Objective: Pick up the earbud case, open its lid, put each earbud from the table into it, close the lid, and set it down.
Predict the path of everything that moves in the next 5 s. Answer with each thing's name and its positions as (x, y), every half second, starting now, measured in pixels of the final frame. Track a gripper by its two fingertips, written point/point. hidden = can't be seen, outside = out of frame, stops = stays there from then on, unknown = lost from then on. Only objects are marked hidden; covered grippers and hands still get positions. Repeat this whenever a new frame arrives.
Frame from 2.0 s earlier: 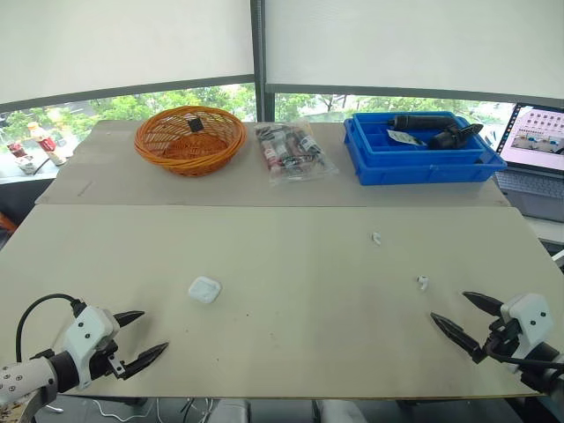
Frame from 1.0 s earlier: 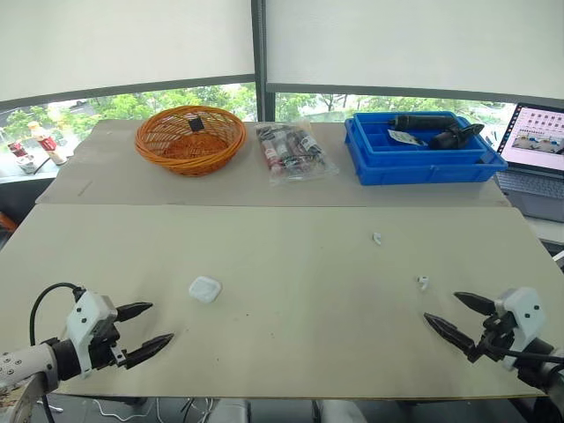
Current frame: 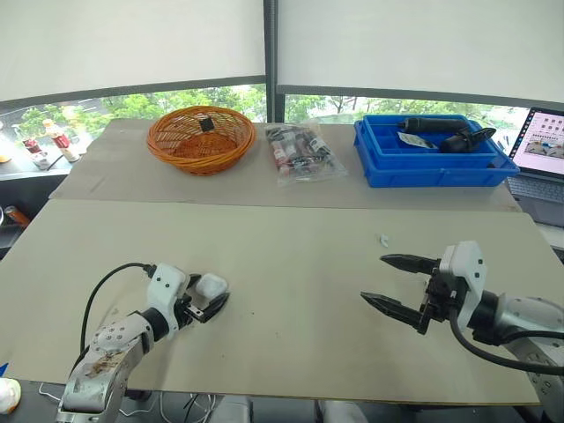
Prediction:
white earbud case: (211, 286) (211, 288) (278, 286) (285, 284) (287, 283) (287, 281) (300, 286) (304, 291) stops
left gripper: (202, 276)/(230, 293) (203, 280)/(226, 295) (277, 270)/(288, 302) (285, 266)/(287, 304) (288, 264)/(291, 303) (280, 260)/(287, 301) (269, 276)/(277, 315) (290, 272)/(296, 312) (297, 282)/(306, 306) stops
right gripper: (379, 257)/(360, 293) (375, 263)/(358, 300) (301, 274)/(284, 298) (292, 286)/(273, 304) (292, 286)/(279, 297) (291, 284)/(281, 294) (307, 282)/(299, 299) (311, 283)/(306, 303) stops

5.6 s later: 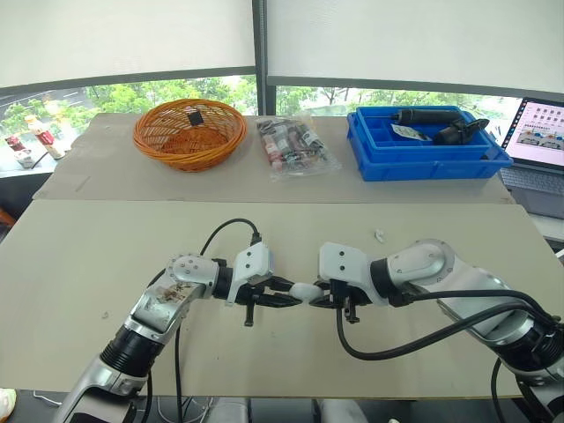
white earbud case: (306, 293) (303, 289) (302, 287) (301, 285) (290, 269) (260, 251) (256, 255) (263, 256) (266, 259) (265, 262) (265, 268)
white earbud: (379, 235) (378, 235) (378, 235) hidden hidden (381, 237) (373, 235) (378, 237) hidden hidden (376, 305)
left gripper: (299, 286)/(303, 301) (297, 284)/(302, 299) (295, 284)/(301, 298) (294, 286)/(300, 300) (283, 274)/(291, 284) (255, 258)/(265, 266) (251, 261)/(261, 268) (257, 262)/(267, 270) (260, 265)/(269, 273) (259, 269)/(269, 276) (258, 275)/(268, 283)
right gripper: (313, 284)/(308, 303) (311, 269)/(306, 299) (311, 254)/(304, 293) (317, 243)/(308, 280) (364, 251)/(346, 284) (473, 291)/(437, 305) (496, 301)/(453, 312) (408, 242)/(381, 247) (381, 229)/(363, 233) (369, 238)/(361, 241) (369, 288)/(366, 297)

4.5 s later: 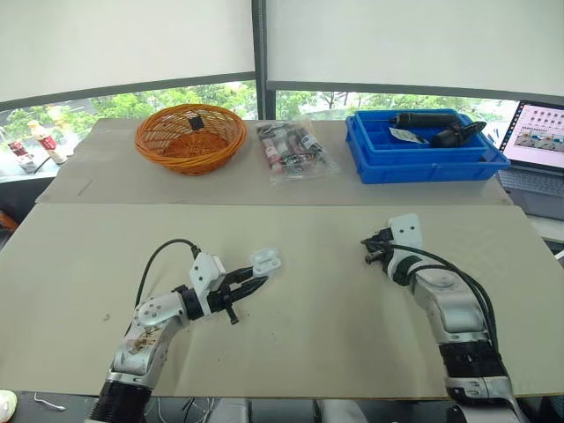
white earbud case: (265, 263) (265, 269) (267, 277) (269, 279) (271, 281) (273, 283) (278, 277) (284, 268) (293, 250) (303, 232) (304, 231)
white earbud: hidden (376, 305) (415, 338) (423, 345) (426, 348) (428, 350) (411, 329) (389, 303) (347, 267) (304, 231) (298, 231)
left gripper: (259, 269)/(269, 277) (258, 275)/(268, 284) (261, 282)/(271, 292) (263, 285)/(273, 294) (265, 287)/(274, 296) (267, 289)/(276, 298) (272, 282)/(281, 292) (277, 274)/(287, 283) (287, 256)/(297, 265) (297, 238)/(306, 247) (298, 237)/(307, 247)
right gripper: (368, 239)/(360, 241) (369, 292)/(367, 301) (405, 332)/(406, 344) (415, 339)/(416, 353) (421, 341)/(420, 358) (426, 343)/(423, 362) (408, 322)/(406, 337) (386, 296)/(384, 308) (346, 260)/(342, 267) (306, 223)/(300, 227) (302, 221)/(291, 227)

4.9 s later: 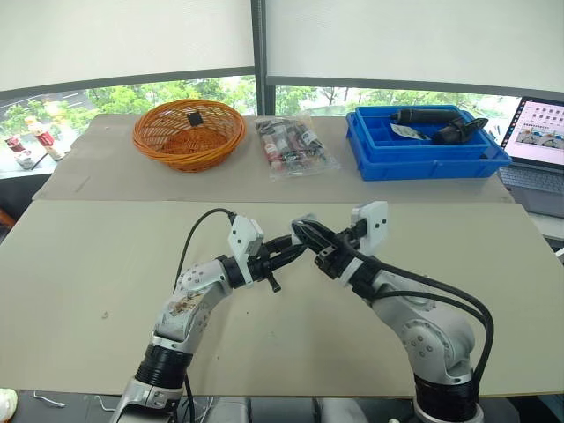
white earbud case: (305, 230) (303, 233) (297, 236) (294, 243) (292, 247) (293, 250) (293, 251) (290, 255) (287, 260) (285, 265) (286, 268)
white earbud: (298, 229) (300, 234) (293, 239) (290, 246) (288, 251) (288, 253) (289, 254) (286, 258) (282, 264) (281, 269) (282, 273)
white earbud: hidden (426, 280) hidden (429, 282) (432, 283) hidden hidden hidden hidden (433, 345) (439, 354)
left gripper: (299, 236)/(308, 246) (296, 239)/(305, 249) (290, 241)/(300, 249) (287, 249)/(297, 256) (285, 253)/(296, 261) (287, 255)/(296, 263) (287, 256)/(296, 265) (284, 260)/(294, 269) (281, 266)/(290, 275) (279, 270)/(289, 279) (280, 274)/(289, 282)
right gripper: (299, 220)/(292, 225) (309, 222)/(288, 233) (389, 260)/(368, 274) (461, 308)/(427, 322) (474, 294)/(433, 302) (448, 274)/(416, 277) (434, 277)/(421, 279) (429, 293)/(425, 298) (423, 319)/(424, 329) (424, 339)/(427, 352) (429, 345)/(433, 362)

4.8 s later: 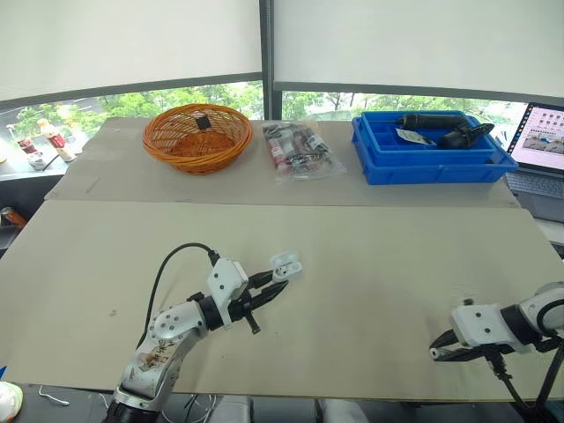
white earbud case: (285, 266) (287, 272) (289, 275) (289, 275) (292, 269) (300, 255) (304, 244) (305, 238) (305, 239) (305, 241) (315, 249)
white earbud: (281, 271) (283, 275) (284, 278) (285, 278) (288, 273) (295, 258) (300, 246) (300, 240) (300, 241) (300, 244) hidden
white earbud: (438, 353) (441, 354) (442, 354) (441, 354) (420, 328) (370, 263) (331, 221) (315, 221) (311, 232) (311, 240) hidden
left gripper: (279, 271)/(289, 280) (280, 277)/(290, 286) (281, 280)/(291, 289) (282, 280)/(292, 289) (285, 275)/(295, 283) (293, 261)/(303, 269) (297, 250)/(308, 258) (298, 245)/(308, 253) (298, 245)/(309, 253) (299, 248)/(310, 256) (308, 254)/(318, 262)
right gripper: (429, 347)/(434, 360) (428, 342)/(432, 365) (432, 341)/(434, 365) (438, 346)/(436, 362) (418, 322)/(415, 336) (369, 258)/(363, 269) (332, 216)/(324, 225) (317, 215)/(309, 222) (317, 222)/(306, 232) (326, 226)/(308, 241) (341, 237)/(328, 248)

